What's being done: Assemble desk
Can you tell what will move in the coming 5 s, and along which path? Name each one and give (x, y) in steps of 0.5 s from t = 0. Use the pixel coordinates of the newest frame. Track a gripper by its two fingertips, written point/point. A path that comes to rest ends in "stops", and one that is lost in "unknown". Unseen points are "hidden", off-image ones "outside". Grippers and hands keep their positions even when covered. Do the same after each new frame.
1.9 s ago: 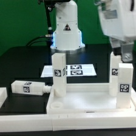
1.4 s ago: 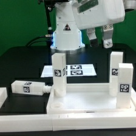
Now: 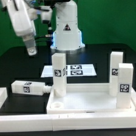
white desk leg: (30, 88) (30, 88) (30, 88) (30, 88) (30, 88) (30, 88) (31, 88) (30, 78) (29, 70) (29, 72) (33, 76)
gripper: (34, 54)/(34, 55) (40, 64)/(43, 68) (35, 66)/(37, 70) (21, 72)/(19, 77) (24, 79)/(19, 85) (31, 85)/(26, 93) (29, 87)/(27, 90) (26, 71)/(26, 73) (27, 71)/(31, 71) (23, 73)/(29, 73) (33, 78)/(38, 78)

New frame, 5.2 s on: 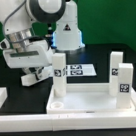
white desk leg: (36, 78) (36, 78) (36, 79) (36, 79) (36, 79) (39, 79) (34, 67) (27, 62) (25, 58) (28, 58) (49, 68)
gripper: (32, 78)/(38, 78) (29, 74)/(41, 74) (29, 71)/(41, 70) (20, 73)/(30, 75) (22, 78)/(31, 81) (25, 80)/(34, 84) (24, 74)/(28, 76) (12, 61)/(17, 60) (7, 46)/(14, 44) (10, 46)/(19, 45) (42, 50)/(54, 50)

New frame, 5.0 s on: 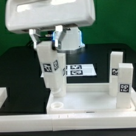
white desk leg: (49, 68) (51, 73) (55, 79) (53, 83) (52, 84) (52, 84) (52, 84) (53, 85) (56, 86) (59, 86) (62, 86)
white desk top with attached legs: (92, 96) (92, 96) (92, 96) (90, 96) (87, 96) (87, 96) (87, 96) (88, 95) (88, 95) stops
gripper: (42, 50)/(54, 50) (55, 57)/(67, 57) (49, 60)/(62, 60) (50, 66)/(62, 67) (44, 68)/(60, 69) (39, 67)/(65, 67) (39, 73)/(65, 74) (47, 73)/(58, 74) (55, 73)/(57, 76) (60, 73)/(60, 78) (54, 73)/(71, 77)

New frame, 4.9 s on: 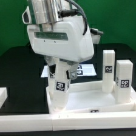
white desk leg: (62, 86) (61, 86) (59, 85) (59, 86) (59, 86) (59, 86) (59, 86) (59, 87) (57, 87) stops
gripper: (55, 73)/(71, 77) (51, 75)/(77, 76) (54, 75)/(63, 76) (58, 76)/(57, 80) (58, 75)/(60, 81) (53, 75)/(69, 80) (50, 76)/(70, 77) (56, 76)/(62, 78) (60, 76)/(58, 80) (55, 75)/(65, 79) (49, 76)/(72, 77)

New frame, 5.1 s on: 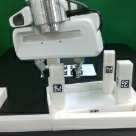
gripper: (49, 76)/(74, 76) (53, 76)/(65, 76) (57, 75)/(59, 79) (58, 76)/(59, 79) (52, 72)/(72, 74) (46, 78)/(74, 75) (53, 76)/(65, 76) (53, 76)/(58, 79) (58, 75)/(55, 79) (62, 75)/(55, 81) (58, 75)/(64, 83)

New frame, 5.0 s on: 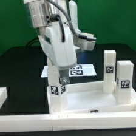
white desk top with attached legs: (90, 95) (90, 95) (90, 95) (90, 95) (90, 95) (90, 95) (90, 95) (90, 95) (92, 96) (93, 97) (93, 97)
gripper: (58, 75)/(64, 83) (47, 75)/(69, 79) (55, 76)/(60, 79) (61, 76)/(56, 80) (61, 74)/(62, 81) (54, 74)/(70, 80) (48, 76)/(73, 78) (54, 76)/(62, 78) (58, 76)/(58, 80) (60, 76)/(57, 80) (60, 58)/(54, 64)

